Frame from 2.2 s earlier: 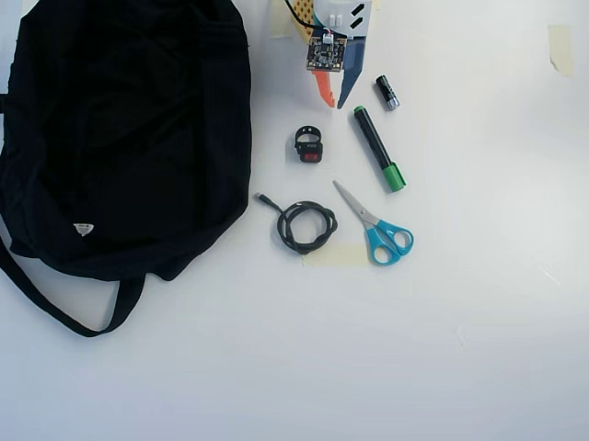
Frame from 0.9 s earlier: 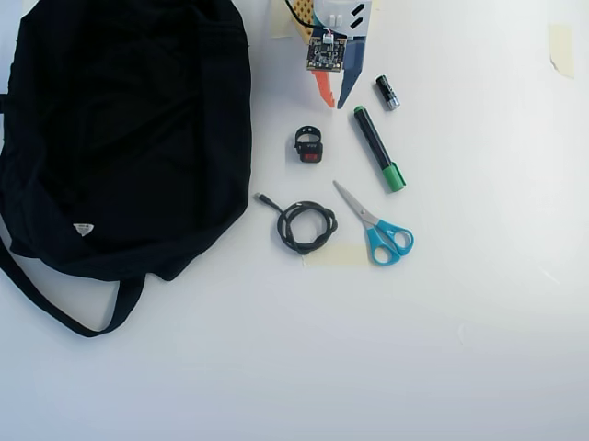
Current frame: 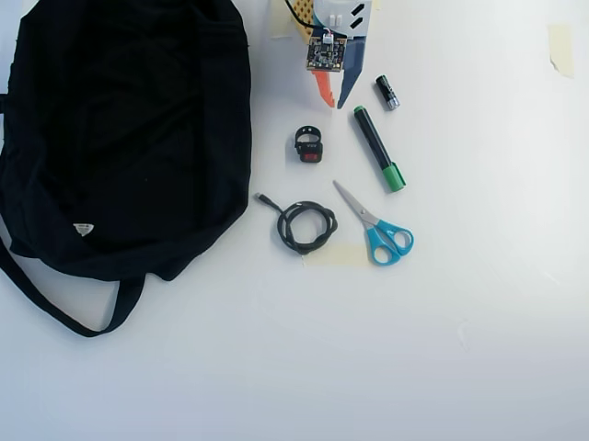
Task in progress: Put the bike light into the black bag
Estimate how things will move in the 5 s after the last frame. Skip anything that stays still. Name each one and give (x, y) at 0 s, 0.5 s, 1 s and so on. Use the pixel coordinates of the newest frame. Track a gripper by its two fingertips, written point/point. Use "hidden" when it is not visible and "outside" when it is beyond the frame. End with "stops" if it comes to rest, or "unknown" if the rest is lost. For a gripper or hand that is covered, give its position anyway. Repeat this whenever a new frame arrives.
orange and blue gripper: (332, 107)/(339, 108) (332, 107)/(339, 108) (338, 110)/(346, 112) (337, 116)/(346, 118) (300, 152)/(311, 156) (281, 206)/(291, 209) (278, 207)/(286, 206) (280, 172)/(286, 164) (283, 136)/(286, 121) (296, 137)/(300, 118) (300, 152)/(304, 126)

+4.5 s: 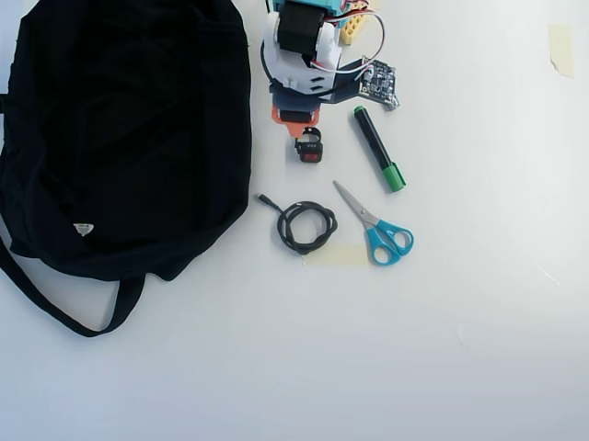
black bike light with strap: (309, 144) hidden hidden hidden hidden hidden hidden hidden (258, 107) (157, 90) (102, 81)
orange and blue gripper: (296, 137)/(300, 118) (300, 152)/(304, 126) (304, 166)/(308, 135) (307, 176)/(311, 141) (307, 168)/(311, 141) (307, 159)/(310, 141) (321, 158)/(337, 150) (308, 141)/(334, 137) (235, 105)/(260, 107) (142, 77)/(158, 92) (95, 66)/(102, 85)

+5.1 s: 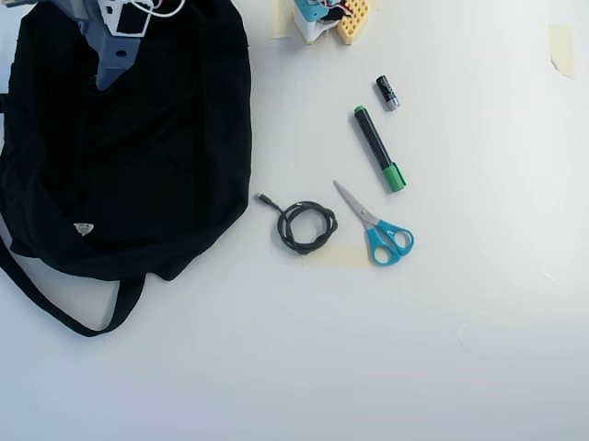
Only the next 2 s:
orange and blue gripper: (93, 68)/(99, 89) (256, 82)/(264, 89) (321, 105)/(329, 108) (330, 106)/(337, 108) (330, 105)/(337, 107)

